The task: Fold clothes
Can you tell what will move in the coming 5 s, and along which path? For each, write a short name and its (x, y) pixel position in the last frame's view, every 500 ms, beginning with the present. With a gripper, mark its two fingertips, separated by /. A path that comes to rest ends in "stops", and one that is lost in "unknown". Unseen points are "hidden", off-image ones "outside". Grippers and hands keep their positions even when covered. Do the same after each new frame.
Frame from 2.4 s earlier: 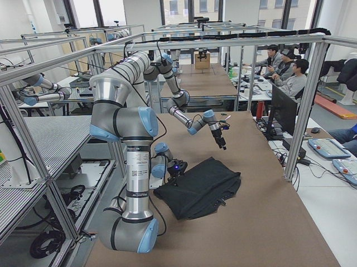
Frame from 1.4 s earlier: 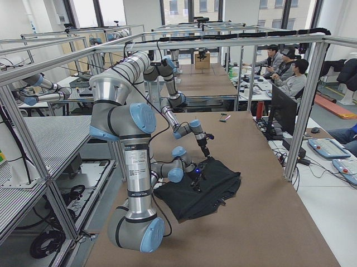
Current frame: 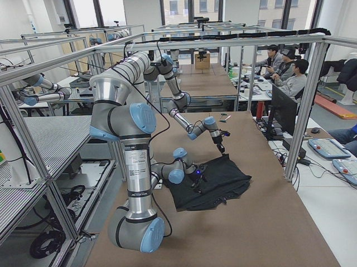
black garment: (206, 184) (216, 184) (225, 184) stops
left gripper: (195, 191)/(201, 193) (194, 190)/(201, 192) (194, 188)/(200, 191) (192, 185)/(197, 187) (189, 182)/(193, 182) (190, 183)/(193, 183) (192, 185)/(193, 184) stops
right gripper: (223, 155)/(225, 154) (237, 158)/(240, 158) (251, 161)/(255, 163) (251, 159)/(256, 162) (248, 157)/(255, 160) stops

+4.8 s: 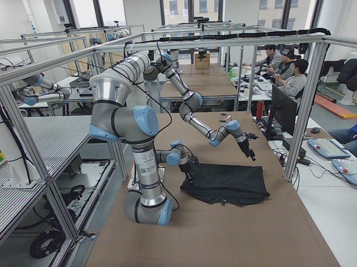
black garment: (226, 184) (223, 185) (220, 186) (218, 187) stops
left gripper: (191, 185)/(193, 185) (189, 190)/(191, 189) (187, 194)/(189, 194) (186, 198)/(188, 198) (192, 198)/(195, 198) (198, 198)/(202, 198) (204, 200)/(209, 200) (210, 207)/(215, 206) (217, 192)/(222, 194) (215, 190)/(220, 193) (211, 190)/(215, 193)

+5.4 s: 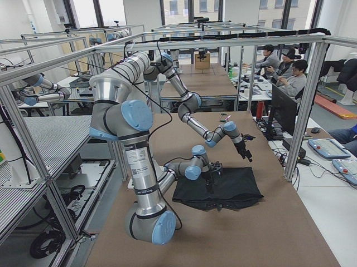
left gripper: (208, 190)/(212, 193) (184, 191)/(190, 193) (172, 194)/(178, 197) (167, 197)/(173, 200) (170, 199)/(176, 202) (173, 200)/(179, 203) (175, 200)/(180, 202) (175, 197)/(179, 198) (176, 194)/(178, 195) stops
right gripper: (244, 159)/(251, 162) (245, 158)/(251, 161) (244, 159)/(251, 162) (244, 159)/(250, 163) (244, 160)/(250, 163) (243, 160)/(250, 163) (243, 160)/(249, 164) (243, 161)/(250, 164) (242, 161)/(249, 164) (232, 160)/(238, 161) (212, 162)/(218, 163)

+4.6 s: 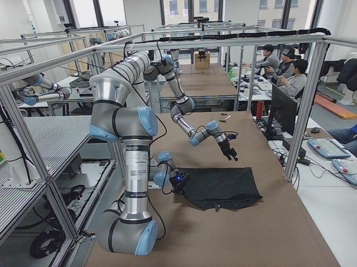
black garment: (218, 187) (218, 187) (218, 187) (218, 187) (218, 187) (218, 186) (218, 184) (226, 182) (233, 182) (235, 184) (238, 186)
left gripper: (177, 192)/(179, 193) (177, 192)/(180, 193) (178, 192)/(180, 192) (178, 191)/(180, 192) (178, 191)/(180, 192) (178, 190)/(181, 191) (186, 184)/(189, 184) (215, 181)/(217, 181) (238, 180)/(240, 181) (251, 187)/(254, 188) (263, 193)/(268, 195)
right gripper: (230, 160)/(237, 161) (210, 162)/(215, 163) (189, 165)/(194, 166) (178, 167)/(183, 168) (174, 168)/(179, 168) (176, 165)/(178, 165) (183, 153)/(185, 152) (211, 150)/(214, 149) (234, 148)/(236, 148) (242, 151)/(246, 152) (250, 154)/(256, 155)

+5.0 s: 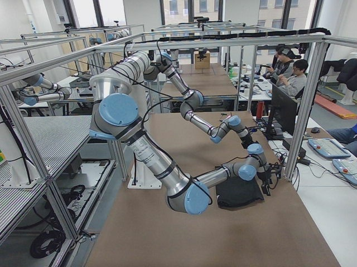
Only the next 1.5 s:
right gripper: (251, 154)/(257, 156) (240, 137)/(245, 138) (229, 120)/(233, 121) (222, 109)/(226, 110)

